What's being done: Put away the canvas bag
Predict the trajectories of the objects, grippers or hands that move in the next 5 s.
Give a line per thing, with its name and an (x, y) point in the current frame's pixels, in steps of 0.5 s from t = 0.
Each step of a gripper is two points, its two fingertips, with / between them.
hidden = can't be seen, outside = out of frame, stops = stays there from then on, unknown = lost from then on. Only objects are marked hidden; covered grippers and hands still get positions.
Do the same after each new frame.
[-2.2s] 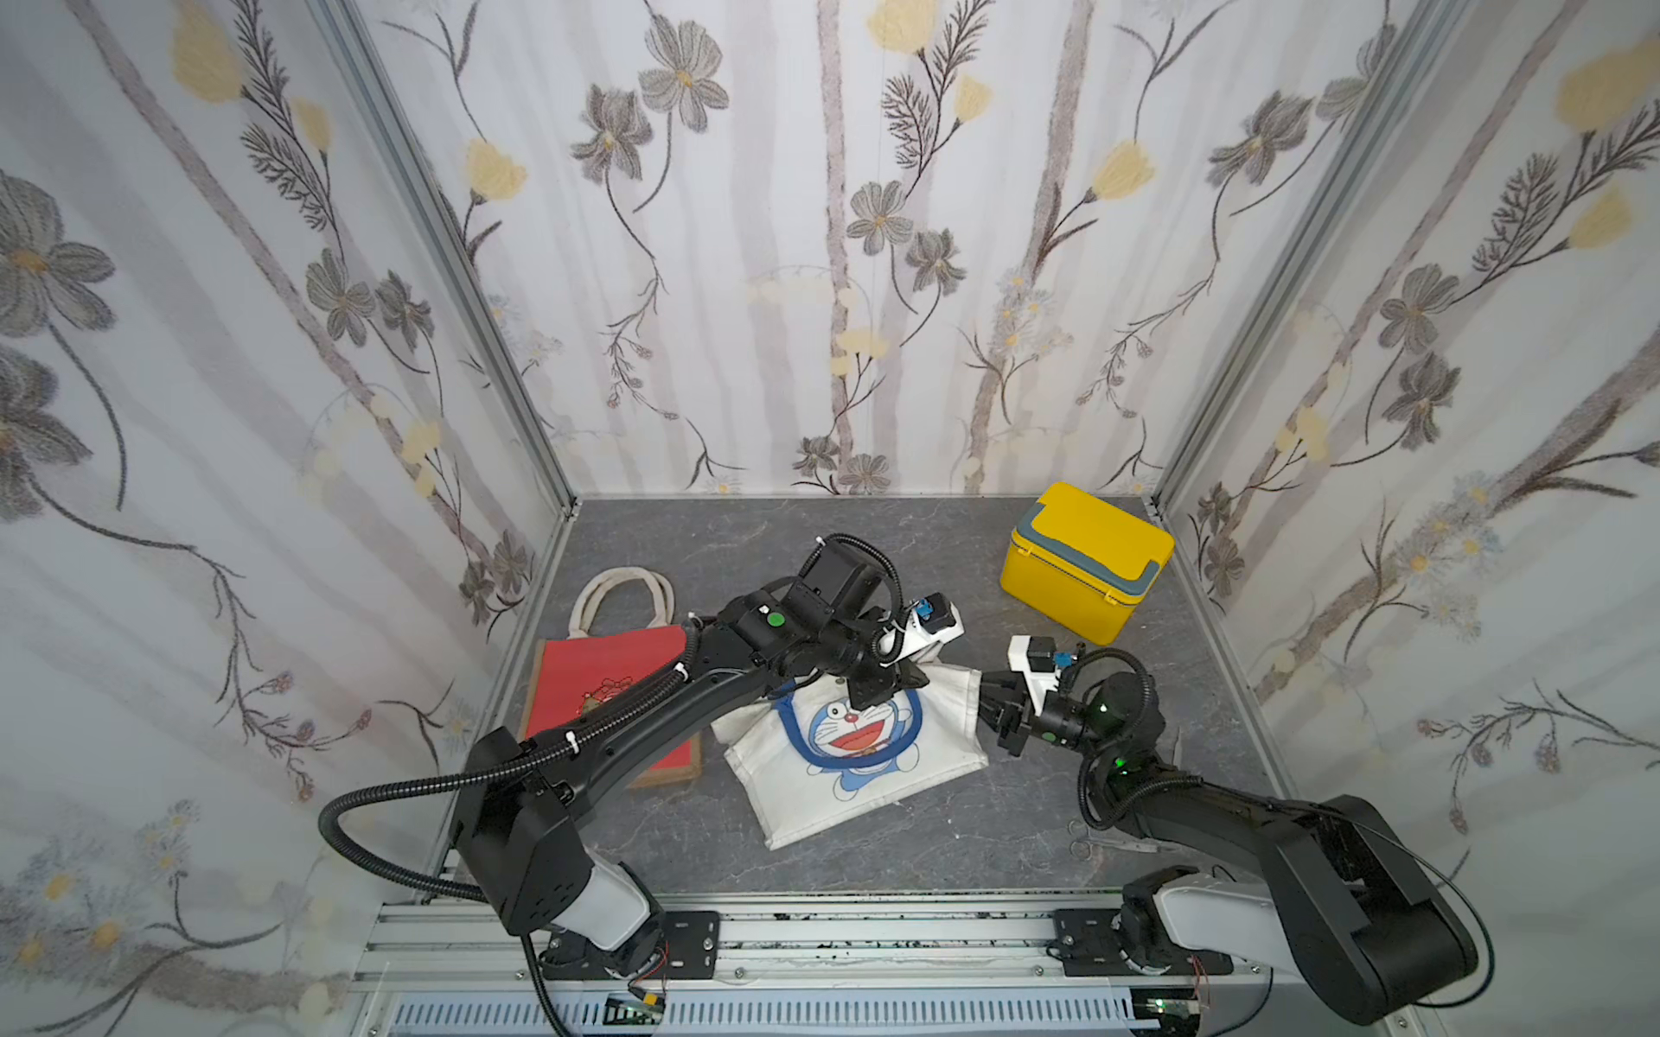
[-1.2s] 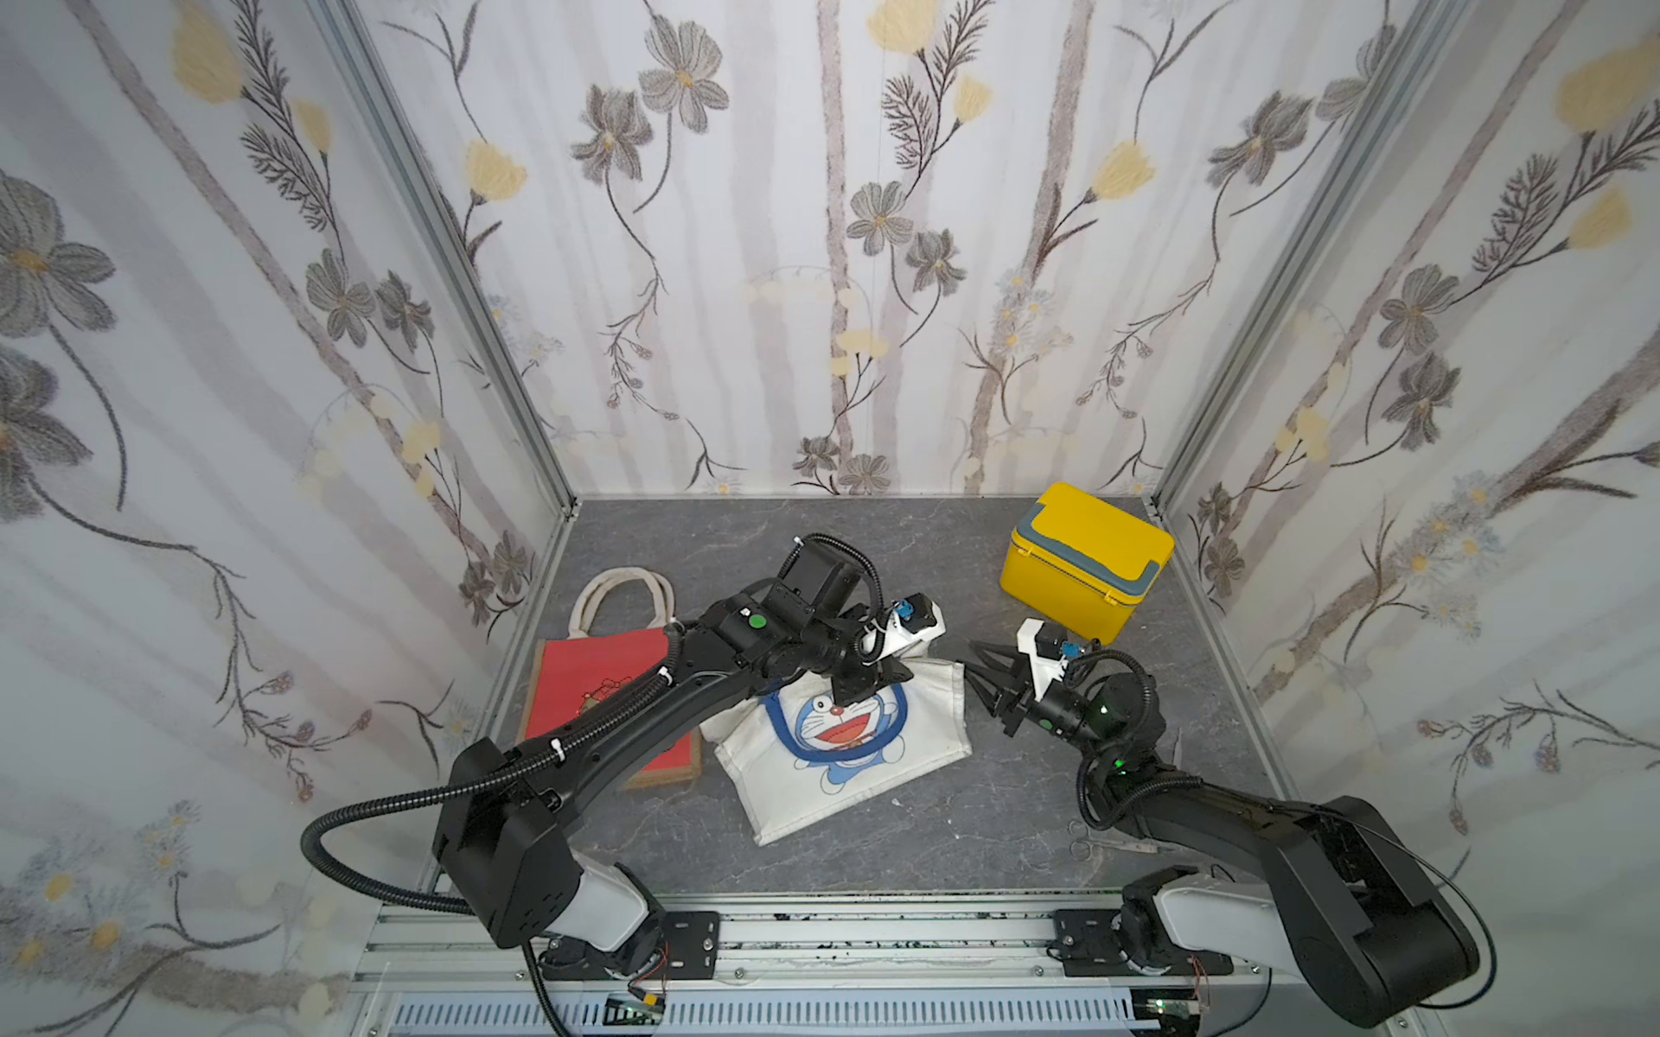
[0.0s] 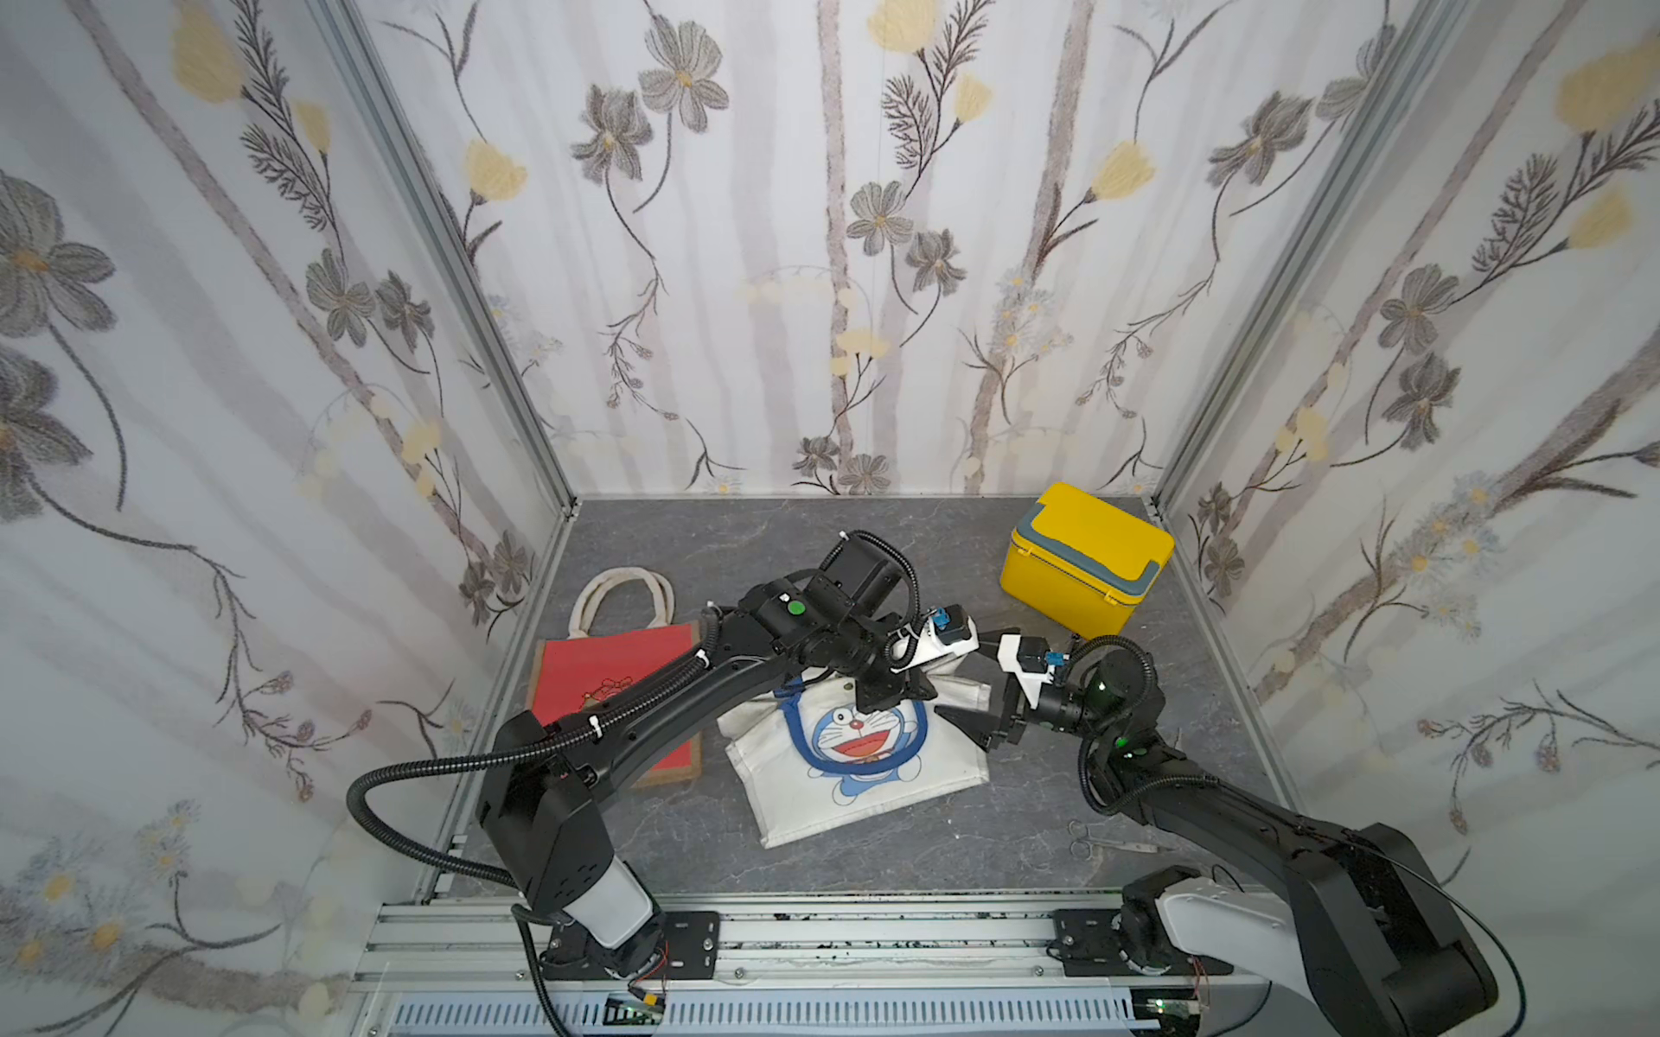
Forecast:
robot's left gripper: (933, 687)/(934, 698) (920, 681)/(922, 691) (929, 694)/(930, 704) (928, 696)/(930, 707) (921, 695)/(923, 705) (942, 682)/(945, 700) (944, 690)/(945, 696) (936, 694)/(937, 701) (932, 672)/(935, 687) (902, 665)/(903, 673) (905, 661)/(907, 669)
robot's right gripper: (936, 708)/(955, 641) (949, 686)/(952, 676) (942, 704)/(965, 643) (939, 705)/(954, 655) (950, 686)/(951, 683) (948, 686)/(952, 676) (931, 729)/(950, 661) (939, 711)/(940, 708) (936, 712)/(941, 701) (939, 723)/(976, 685) (933, 747)/(953, 726)

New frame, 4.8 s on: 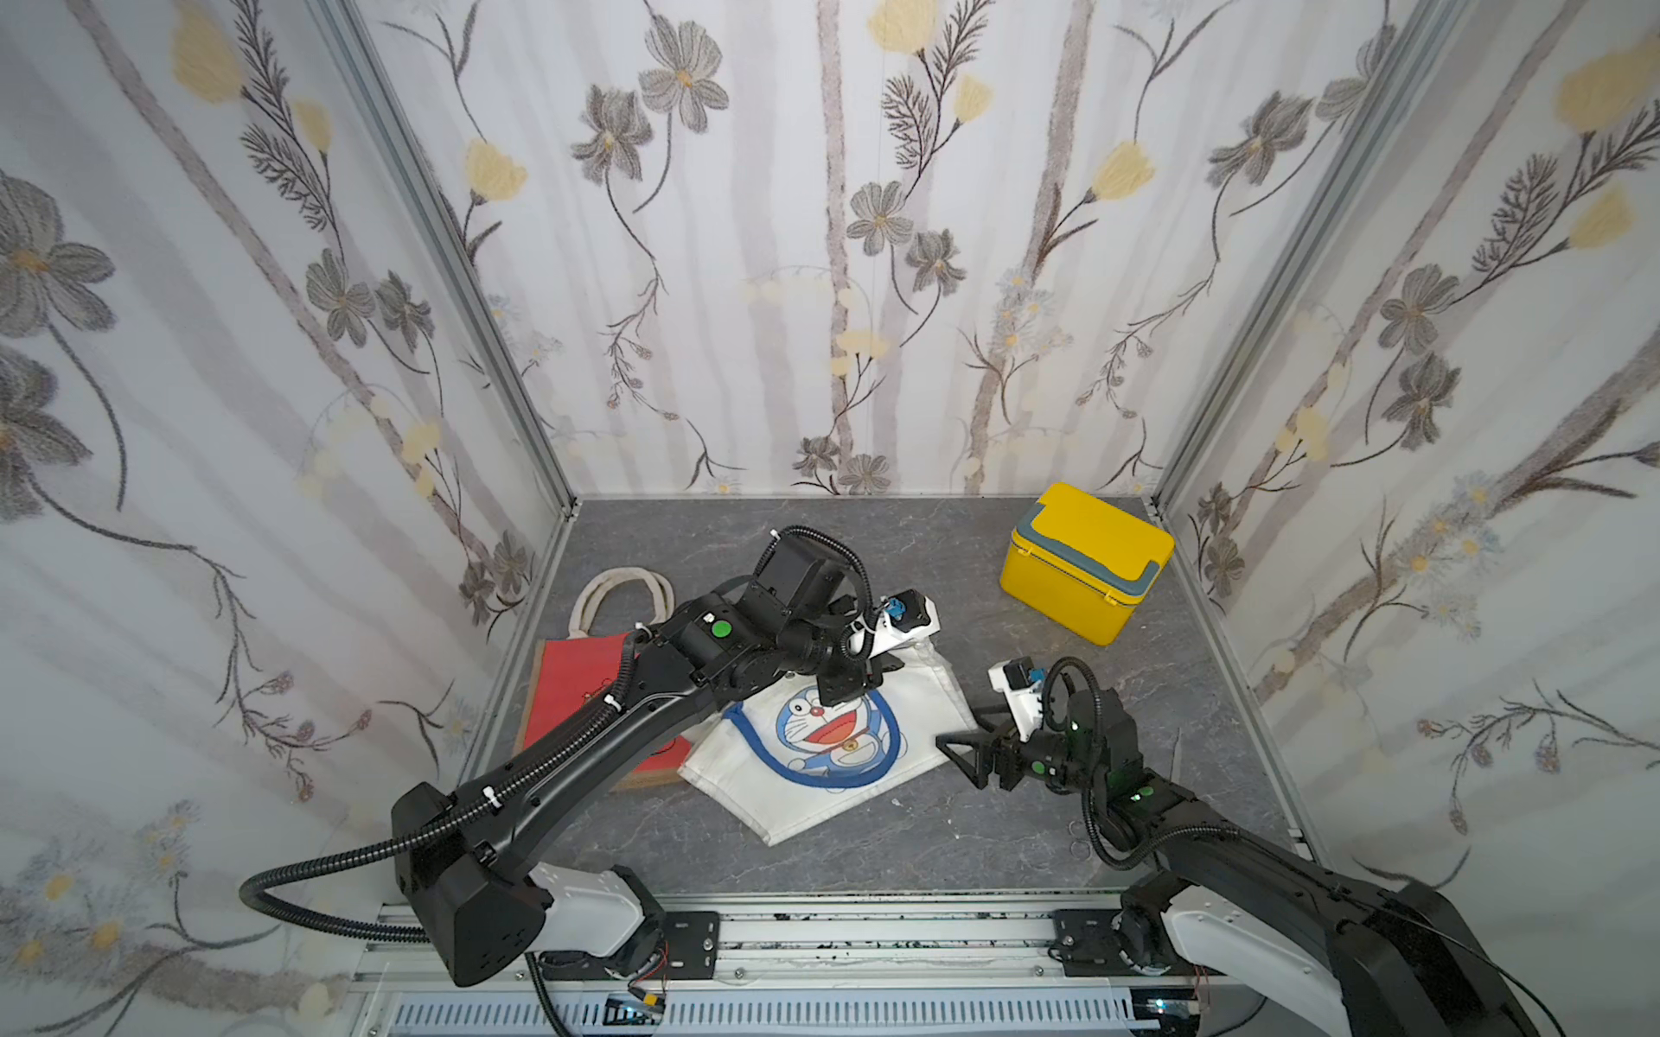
white Doraemon canvas bag: (833, 734) (833, 731) (844, 726) (841, 730) (845, 733) (834, 725) (831, 720) (834, 712) (860, 677) (886, 644) (891, 646)
robot's left gripper: (900, 661)/(901, 669) (911, 662)/(913, 669) (909, 650)/(911, 657) (907, 657)/(908, 664) (919, 668)/(920, 676) (915, 664)/(915, 672) (910, 658)/(911, 665) (910, 629)/(918, 658) (811, 516)/(882, 543) (753, 662)/(797, 651) (790, 686)/(818, 679)
robot's right gripper: (938, 741)/(968, 716) (935, 745)/(944, 728) (947, 737)/(968, 700) (964, 711)/(992, 666) (928, 698)/(943, 647) (932, 713)/(933, 707) (937, 732)/(938, 730) (938, 741)/(939, 738) (946, 727)/(948, 725) (964, 700)/(967, 699) (967, 701)/(970, 700)

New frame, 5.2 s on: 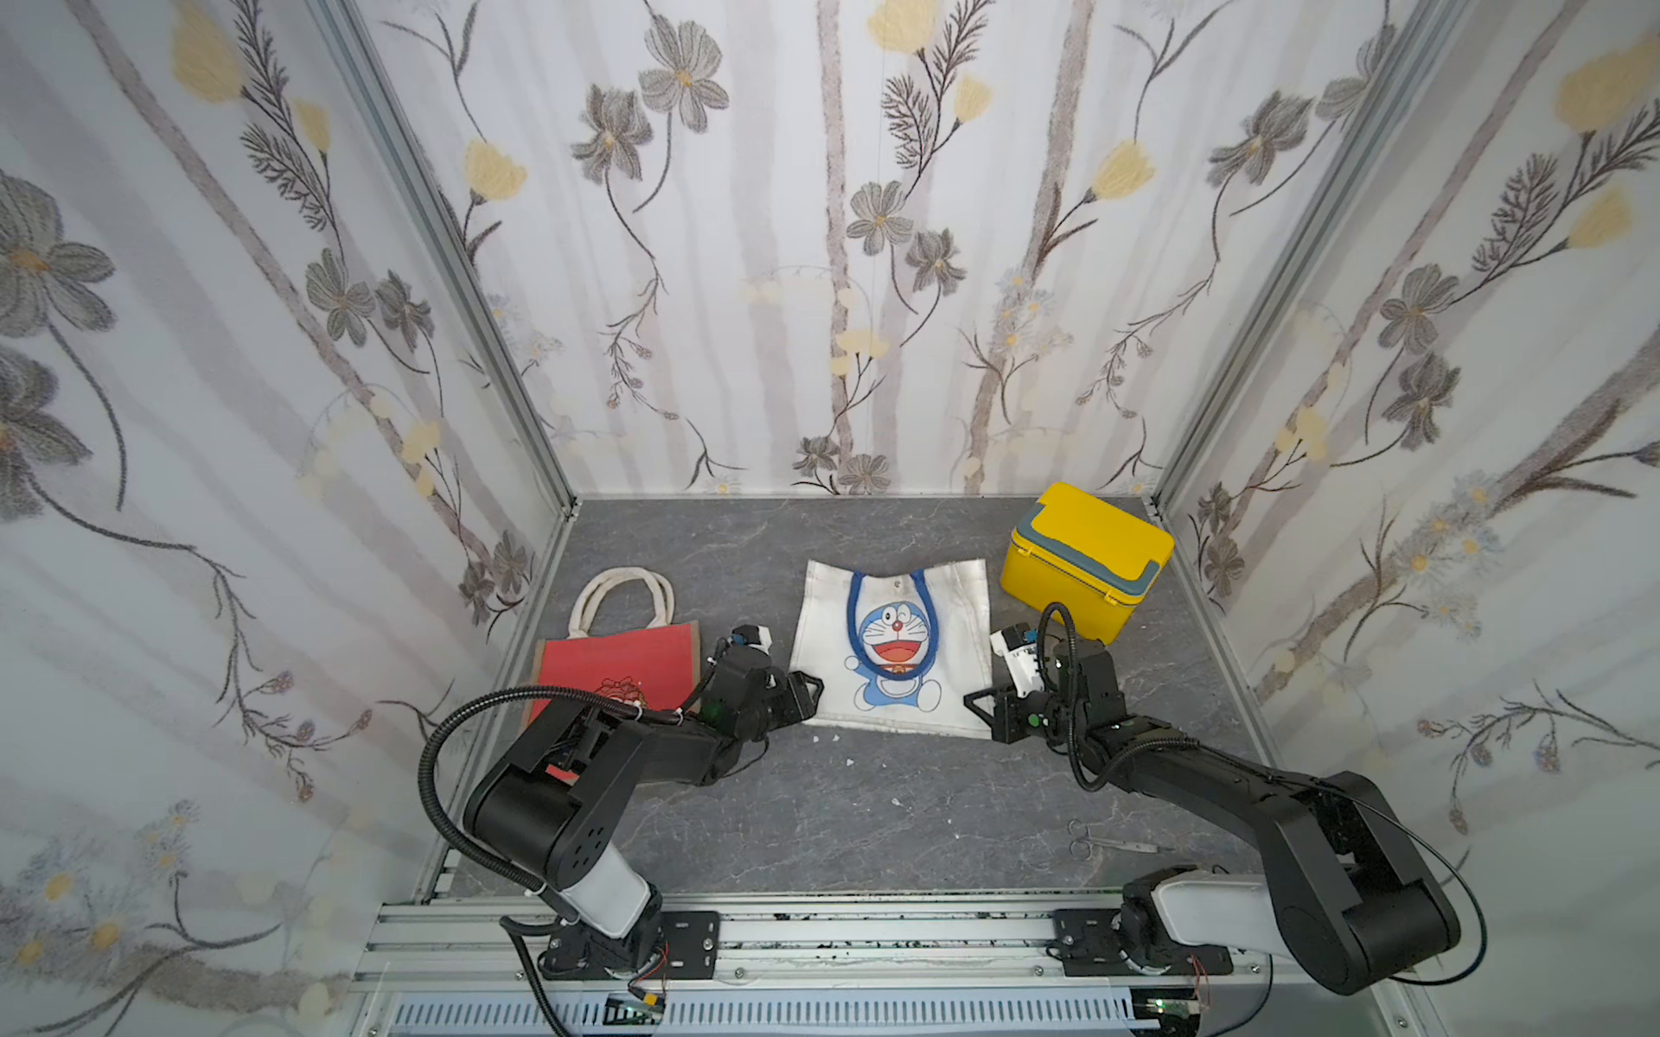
white Doraemon canvas bag: (892, 648) (897, 640) (884, 646) (871, 660) (865, 682) (866, 682) (863, 687) (855, 700) (847, 714) stops
robot's left gripper: (794, 696)/(822, 686) (814, 680)/(817, 679) (790, 578)/(793, 576) (772, 720)/(775, 718) (738, 729)/(763, 715) (754, 680)/(794, 656) (801, 699)/(813, 690) (783, 741)/(789, 735) (767, 755)/(772, 749) stops
robot's right gripper: (965, 700)/(968, 700) (964, 688)/(967, 688) (946, 589)/(949, 589) (955, 717)/(968, 719) (965, 721)/(986, 721) (970, 678)/(1021, 671) (935, 665)/(940, 663) (942, 722)/(946, 721) (938, 745)/(943, 743) (938, 738)/(945, 735) (894, 695)/(950, 661)

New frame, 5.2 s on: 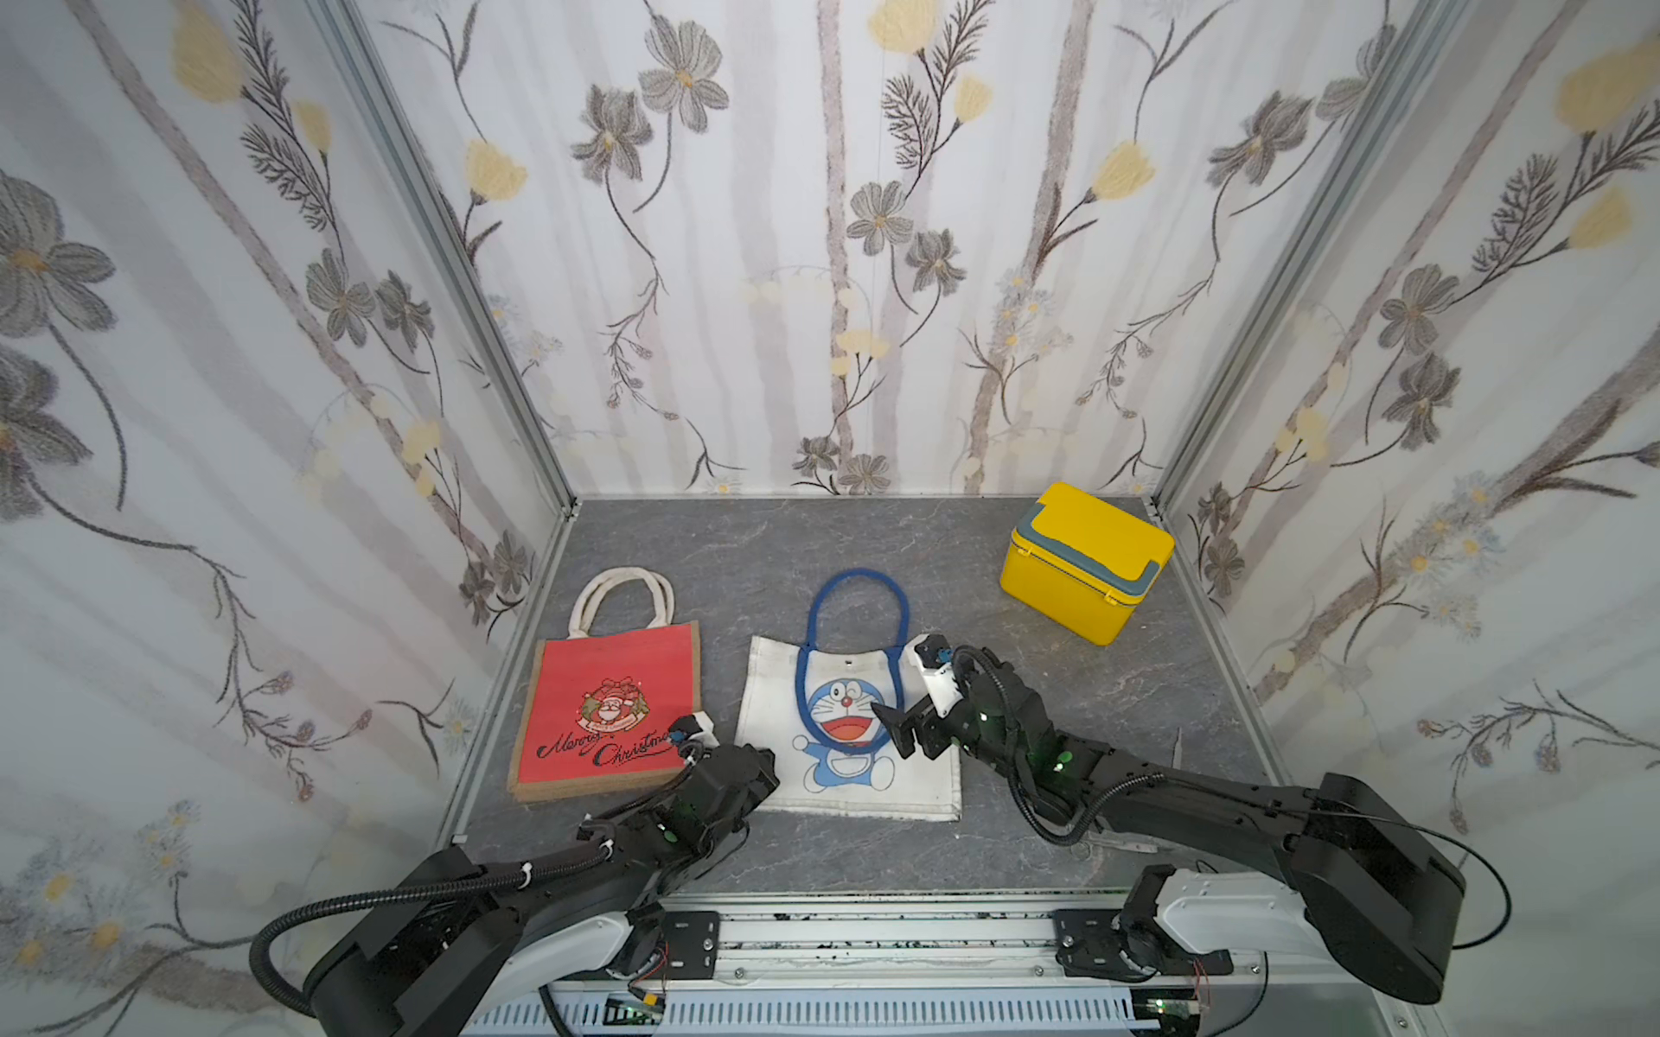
robot's left gripper: (764, 759)/(770, 754) (767, 763)/(772, 758) (777, 747)/(782, 743) (785, 757)/(787, 755) (785, 757)/(787, 755) (797, 753)/(798, 751) (798, 753)/(800, 751) (804, 757)/(816, 744) (798, 718)/(842, 690) (748, 727)/(790, 711) (766, 741)/(769, 739)
robot's right gripper: (873, 705)/(923, 664) (845, 748)/(871, 714) (852, 755)/(854, 751) (850, 756)/(853, 752) (852, 671)/(857, 667) (875, 614)/(880, 610) (879, 581)/(885, 578) (863, 577)/(899, 558) (875, 587)/(935, 565) (935, 740)/(981, 723) (963, 752)/(966, 751)

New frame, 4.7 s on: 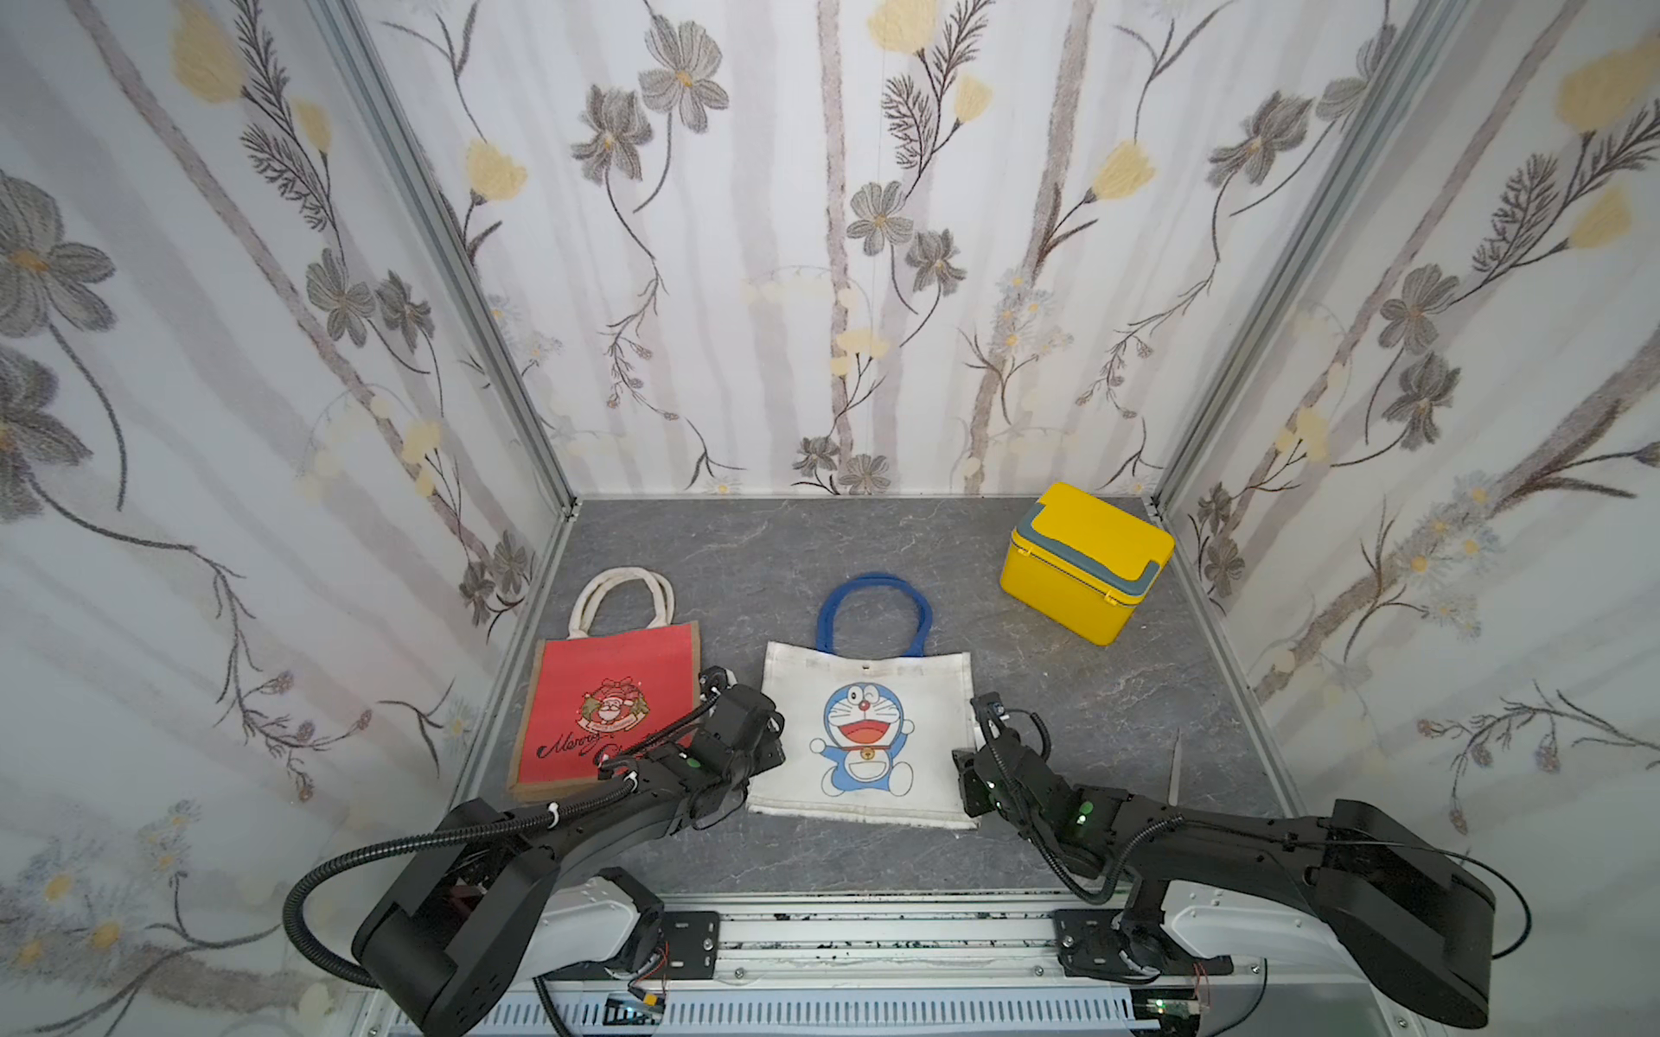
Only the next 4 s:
white Doraemon canvas bag: (864, 731) (868, 702) (871, 677) (868, 666) stops
robot's left gripper: (754, 743)/(773, 736) (770, 732)/(773, 731) (769, 697)/(793, 683) (745, 686)/(779, 666) (747, 686)/(769, 673) (696, 649)/(752, 617) (586, 666)/(650, 629) (584, 650)/(651, 625) (606, 638)/(672, 620)
robot's right gripper: (955, 754)/(975, 748) (966, 737)/(968, 737) (966, 686)/(968, 686) (965, 681)/(967, 681) (960, 667)/(965, 667) (971, 637)/(1024, 636) (1083, 655)/(1157, 670) (1085, 651)/(1156, 662) (1081, 622)/(1149, 632)

